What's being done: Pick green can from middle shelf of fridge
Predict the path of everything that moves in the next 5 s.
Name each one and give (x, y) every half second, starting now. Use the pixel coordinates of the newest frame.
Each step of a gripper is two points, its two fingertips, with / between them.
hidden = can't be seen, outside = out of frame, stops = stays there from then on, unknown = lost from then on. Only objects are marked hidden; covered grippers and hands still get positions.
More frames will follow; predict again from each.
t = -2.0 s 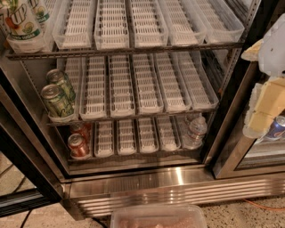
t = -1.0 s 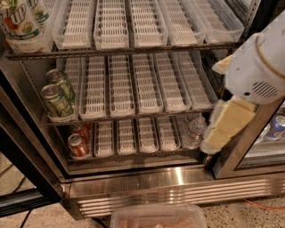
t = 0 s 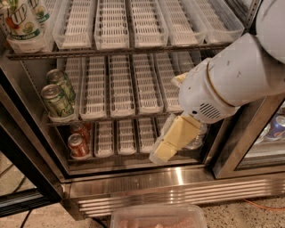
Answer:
robot gripper: (153, 160)/(172, 80) (118, 167)/(148, 89) (84, 174)/(124, 99) (55, 177)/(108, 107) (50, 165)/(110, 103) (49, 153)/(112, 97) (47, 150)/(111, 98) (31, 162)/(99, 114) (19, 174)/(89, 127) (25, 165)/(93, 123) (43, 147)/(110, 114)

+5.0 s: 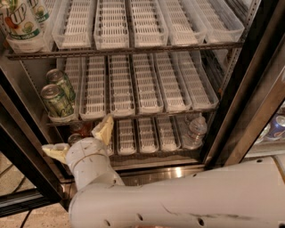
robot gripper: (43, 147)/(110, 114) (57, 133)/(126, 109) (61, 127)/(131, 106) (56, 124)/(126, 105) (51, 121)/(121, 104) (46, 119)/(115, 102) (43, 117)/(106, 99) (43, 116)/(99, 100) (44, 116)/(94, 101) (44, 115)/(87, 100) (44, 112)/(81, 98)

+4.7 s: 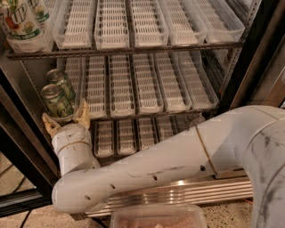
green soda can: (57, 102) (58, 102) (59, 102) (59, 101) (59, 101) (59, 101) (58, 100) (58, 97) (59, 93) (61, 93) (69, 101)
green soda can: (61, 86) (61, 86) (61, 86) (62, 86) (62, 86) (62, 86) (61, 86) (61, 87) (61, 87) (60, 90) (58, 98)
robot gripper: (44, 114)/(85, 100) (44, 110)/(80, 97) (45, 106)/(75, 94) (45, 105)/(74, 94) (46, 105)/(73, 94) (45, 105)/(72, 94) (44, 105)/(72, 93) (43, 103)/(73, 91) (43, 100)/(73, 88) (45, 101)/(76, 89) (52, 108)/(84, 96)

